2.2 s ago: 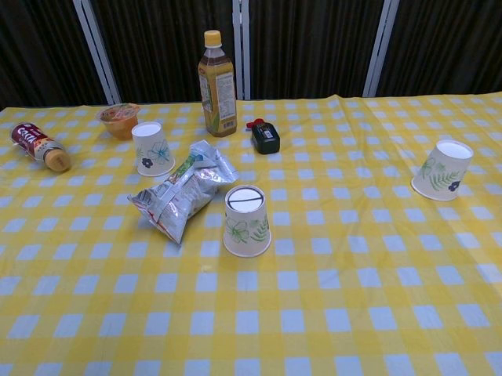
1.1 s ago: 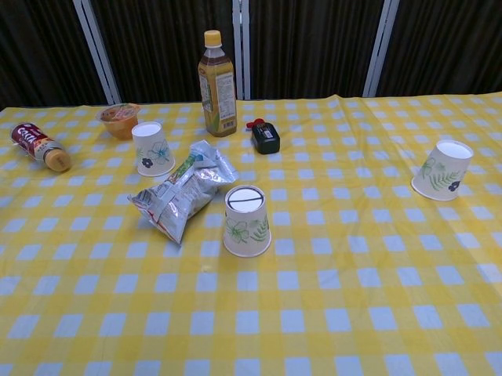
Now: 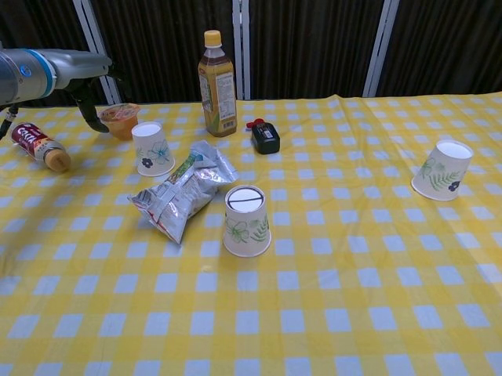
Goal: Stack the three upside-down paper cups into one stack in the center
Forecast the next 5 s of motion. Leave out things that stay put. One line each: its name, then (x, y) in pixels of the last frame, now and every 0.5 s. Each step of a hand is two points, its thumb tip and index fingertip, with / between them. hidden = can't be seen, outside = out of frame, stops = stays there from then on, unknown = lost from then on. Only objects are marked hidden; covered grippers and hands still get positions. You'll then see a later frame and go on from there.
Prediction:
white paper cup with blue flower: (153, 150) (153, 150) (154, 147) (162, 122) (199, 78) (214, 147) (229, 172) (242, 201) (247, 218) stops
left robot hand: (107, 131)/(129, 96) (129, 139)/(147, 113) (139, 143)/(151, 119) (144, 118)/(159, 89) (170, 71)/(198, 31) (185, 139)/(217, 102) (202, 164)/(232, 131) (213, 191)/(257, 136) (177, 177)/(225, 96) outside outside

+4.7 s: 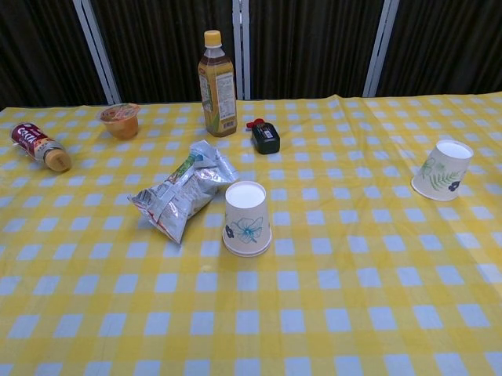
white paper cup with green fern: (442, 171) (442, 171) (442, 171) (442, 171) (429, 164) (350, 132) (259, 137) (248, 146) (257, 164) (249, 189) (246, 204)
right robot hand: outside (476, 136)/(449, 86) (451, 160)/(428, 121) (458, 166)/(437, 134) (444, 160)/(428, 133) (371, 126)/(352, 93) (278, 132)/(257, 95) (267, 143)/(245, 106) (278, 161)/(254, 124) (273, 178)/(242, 129) (299, 171)/(264, 111)

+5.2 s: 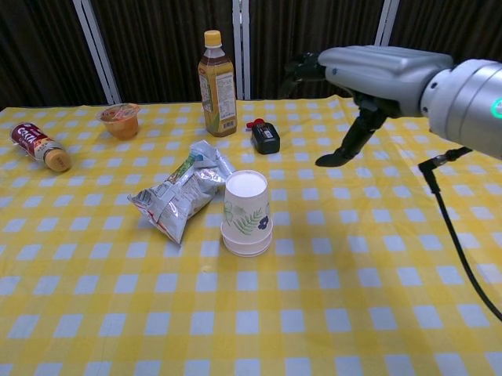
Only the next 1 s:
robot's right hand: (300, 114) outside outside

